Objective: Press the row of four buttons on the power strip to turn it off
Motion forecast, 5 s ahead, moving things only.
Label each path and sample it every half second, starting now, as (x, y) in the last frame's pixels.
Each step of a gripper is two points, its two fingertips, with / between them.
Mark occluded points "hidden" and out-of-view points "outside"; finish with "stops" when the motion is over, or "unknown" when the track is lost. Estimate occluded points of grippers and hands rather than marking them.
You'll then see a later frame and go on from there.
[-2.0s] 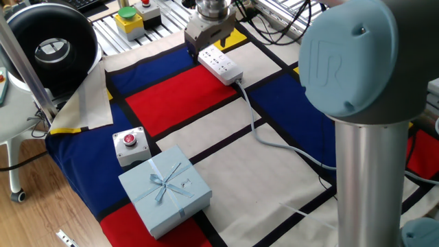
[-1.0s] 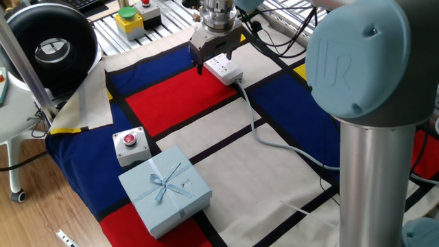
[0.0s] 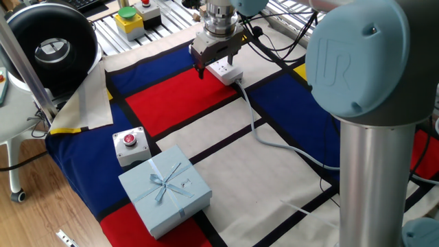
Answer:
gripper: (213, 73)/(219, 70) (214, 73)/(220, 71) (214, 74)/(220, 71) (215, 73)/(220, 70) (213, 62)/(219, 59) (206, 60)/(212, 57) (204, 63)/(210, 60) (204, 64)/(210, 61) (205, 66)/(210, 63) stops

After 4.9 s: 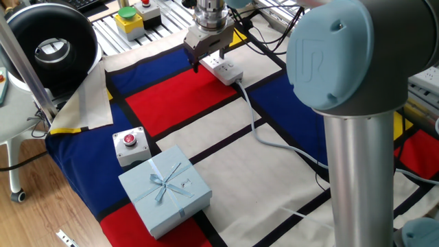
gripper: (206, 67)/(212, 64) (206, 67)/(212, 64) (207, 63)/(213, 60) (200, 56)/(206, 54) (196, 55)/(202, 53) (195, 54)/(206, 48) (192, 55)/(208, 46) (190, 57)/(206, 48) (193, 55)/(208, 46) (186, 60)/(207, 48) (182, 59)/(198, 51)

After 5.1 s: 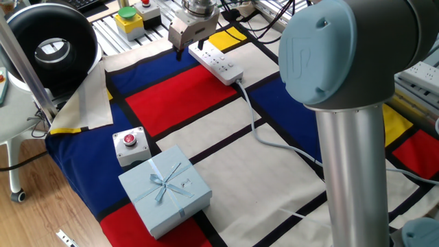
gripper: (181, 59)/(197, 51) (182, 57)/(203, 46) (188, 57)/(209, 46) (192, 60)/(213, 49) (191, 62)/(212, 51) (191, 62)/(213, 52) (192, 61)/(213, 51) (191, 62)/(212, 51) (192, 62)/(213, 52) (192, 63)/(213, 53) (193, 60)/(214, 49)

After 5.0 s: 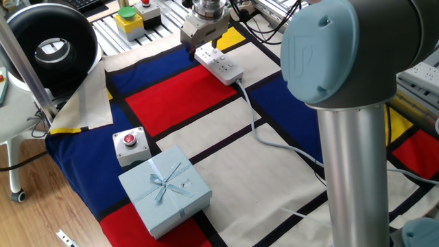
gripper: (192, 60)/(213, 49) (185, 55)/(207, 44) (182, 55)/(204, 45) (180, 56)/(202, 46) (180, 54)/(201, 44) (179, 50)/(201, 41) (181, 51)/(203, 42) (185, 52)/(202, 45) (185, 52)/(202, 45) (185, 51)/(201, 44) (181, 51)/(200, 43)

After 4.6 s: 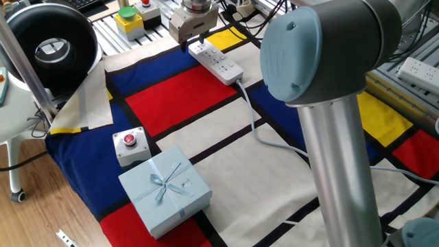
gripper: (183, 52)/(202, 43) (183, 50)/(199, 43) (186, 52)/(202, 45) (188, 52)/(204, 45) (189, 52)/(205, 45) (189, 53)/(204, 45) (189, 53)/(205, 46) (190, 54)/(206, 46) (190, 53)/(205, 45) (188, 47)/(203, 40) (183, 35)/(194, 30)

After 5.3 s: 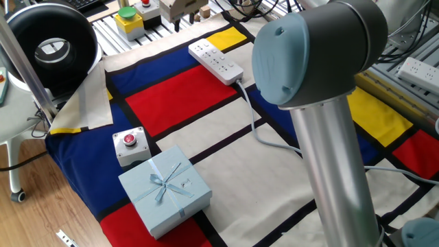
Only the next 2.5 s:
gripper: (178, 30)/(189, 25) (179, 23)/(181, 22) (169, 18)/(171, 17) (164, 14)/(166, 13) stops

